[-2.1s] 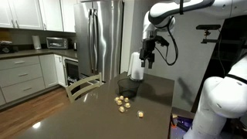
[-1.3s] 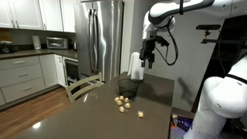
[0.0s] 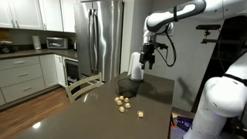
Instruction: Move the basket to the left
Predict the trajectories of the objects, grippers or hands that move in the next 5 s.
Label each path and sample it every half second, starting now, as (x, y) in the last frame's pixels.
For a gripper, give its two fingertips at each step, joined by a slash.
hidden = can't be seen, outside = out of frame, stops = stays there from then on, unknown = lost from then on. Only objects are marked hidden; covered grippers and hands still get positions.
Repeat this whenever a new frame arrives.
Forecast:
black wire mesh basket: (129, 88) (129, 88) (129, 88) (129, 88) (129, 88) (129, 88) (128, 88) (127, 87) (126, 86) (124, 84) (121, 84)
gripper: (151, 69)/(143, 70) (145, 72)/(138, 73) (146, 74)/(139, 75) (146, 74)/(139, 75) (142, 77)/(134, 79) (139, 81)/(132, 83) (137, 83)/(133, 84) (135, 84)/(135, 84) (135, 82)/(135, 82) (134, 79)/(133, 79) (130, 79)/(130, 79)

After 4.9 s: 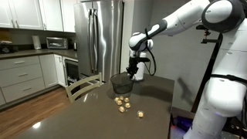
black wire mesh basket: (122, 83) (117, 87) (114, 92) (109, 97) (102, 102) (101, 102) (101, 103) (102, 103) (103, 104) (103, 108) (103, 109)
gripper: (132, 79)/(131, 79) (125, 81)/(125, 81) (120, 83)/(120, 84) (114, 88)/(114, 88) (107, 91)/(107, 92) (104, 91)/(104, 91) (100, 90)/(100, 90) (101, 91)/(101, 92) (103, 93)/(103, 93) (103, 93)/(103, 95) (102, 91)/(103, 95)

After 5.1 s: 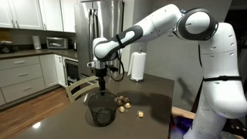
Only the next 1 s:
gripper: (102, 91)/(103, 95) (100, 87)/(102, 92) (107, 83)/(106, 88)

